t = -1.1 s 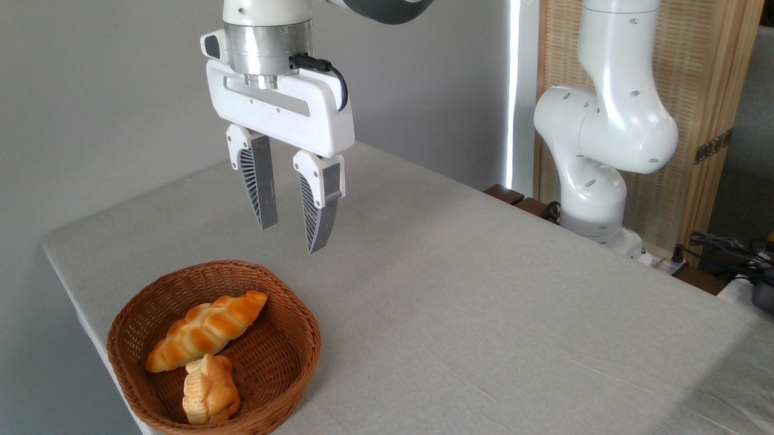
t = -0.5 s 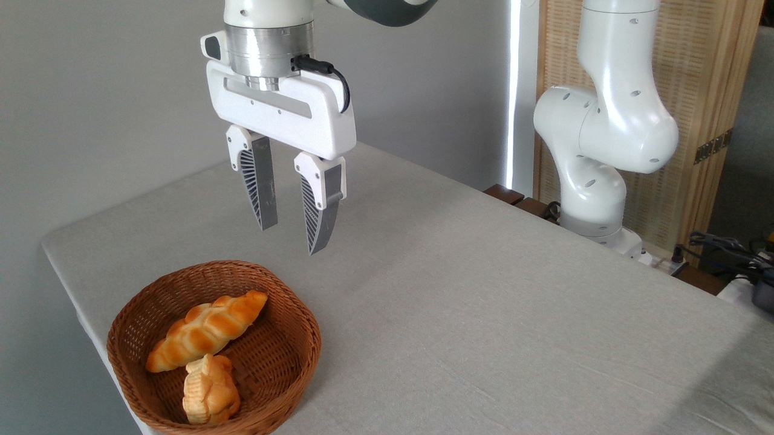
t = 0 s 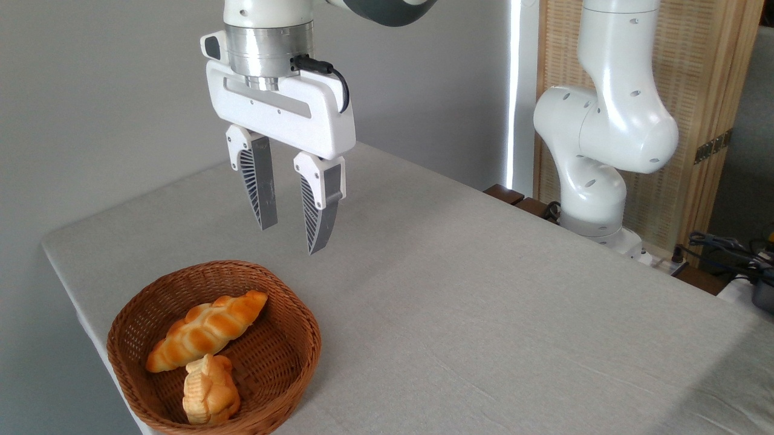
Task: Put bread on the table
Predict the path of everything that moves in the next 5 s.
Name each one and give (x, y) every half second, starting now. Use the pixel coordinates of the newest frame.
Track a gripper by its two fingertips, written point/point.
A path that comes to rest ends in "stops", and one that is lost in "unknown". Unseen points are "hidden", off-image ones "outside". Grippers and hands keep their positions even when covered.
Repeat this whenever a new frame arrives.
small golden bread roll: (210, 389) (210, 389) (210, 389) (210, 389) (210, 389) (209, 390) (206, 387) (210, 365) (216, 339) (223, 312) (270, 268)
robot gripper: (267, 228)/(314, 253) (265, 228)/(312, 253) (262, 228)/(310, 254) (189, 256)/(231, 292) (173, 331)/(215, 365) (188, 360)/(222, 397) (181, 368)/(212, 406) (186, 350)/(214, 383) (194, 326)/(220, 354) (203, 302)/(226, 324) (251, 256)/(274, 278)

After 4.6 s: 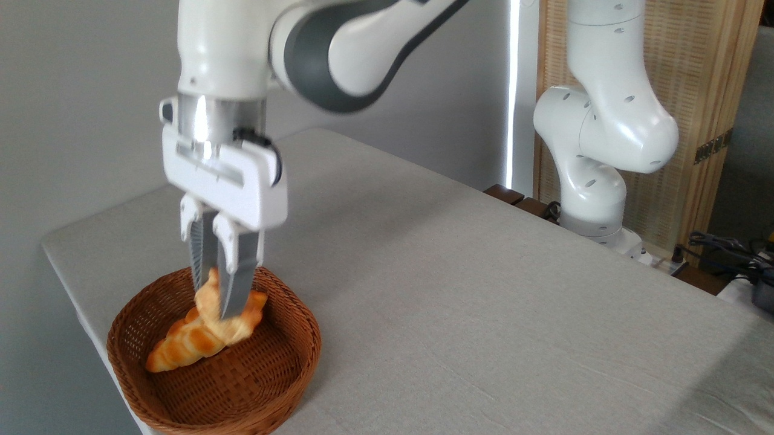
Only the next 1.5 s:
small golden bread roll: (224, 307) (282, 258) (309, 253) (301, 271)
robot gripper: (204, 297)/(227, 318) (263, 246)/(285, 269) (292, 234)/(316, 258) (289, 233)/(316, 258)

